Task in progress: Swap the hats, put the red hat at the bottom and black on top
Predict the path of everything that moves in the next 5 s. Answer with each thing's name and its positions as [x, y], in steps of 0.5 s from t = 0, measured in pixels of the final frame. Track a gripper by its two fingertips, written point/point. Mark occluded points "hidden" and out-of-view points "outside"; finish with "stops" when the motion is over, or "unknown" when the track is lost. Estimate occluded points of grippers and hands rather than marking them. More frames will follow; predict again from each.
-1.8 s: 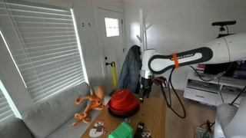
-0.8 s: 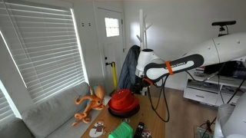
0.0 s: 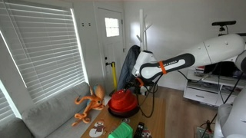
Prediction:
red hat: [123, 101] [123, 101] [124, 101] [125, 97] [129, 95] [141, 95] [150, 96] [153, 97] [152, 102] [152, 105] [152, 105]
gripper: [134, 92]/[125, 92] [130, 93]/[126, 93] [129, 93]/[128, 93] [129, 88]/[128, 88] [132, 84]/[132, 84] [145, 84]/[144, 83] [154, 87]/[154, 87] [157, 87]/[156, 87] [157, 89]/[156, 89] [158, 89]/[153, 88] [154, 87]/[146, 86]

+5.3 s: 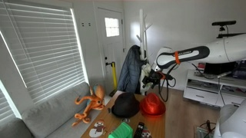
black hat: [126, 105] [126, 105] [126, 105] [126, 105] [126, 105] [127, 100] [128, 95] [126, 89] [131, 86] [143, 88] [152, 90]
gripper: [152, 88]/[144, 88] [145, 89]/[137, 90] [141, 92]/[133, 93] [137, 93]/[130, 94] [134, 94]/[132, 95] [132, 94]/[132, 94] [129, 86]/[128, 86] [126, 77]/[126, 77] [133, 73]/[132, 73] [146, 75]/[146, 75] [154, 77]/[153, 76]

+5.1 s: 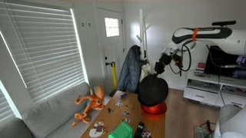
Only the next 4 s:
red hat: [154, 104] [154, 104] [153, 104] [153, 104] [153, 105] [148, 105] [143, 105] [141, 105] [141, 105]
black hat: [153, 90] [158, 94] [158, 96] [156, 99] [154, 102] [149, 102] [143, 102] [141, 103] [141, 103]
gripper: [155, 77]/[154, 77] [160, 82]/[160, 82] [161, 84]/[161, 84] [160, 87]/[160, 87] [158, 91]/[158, 91] [153, 93]/[153, 93] [147, 91]/[147, 91] [142, 87]/[140, 87] [142, 82]/[138, 83]

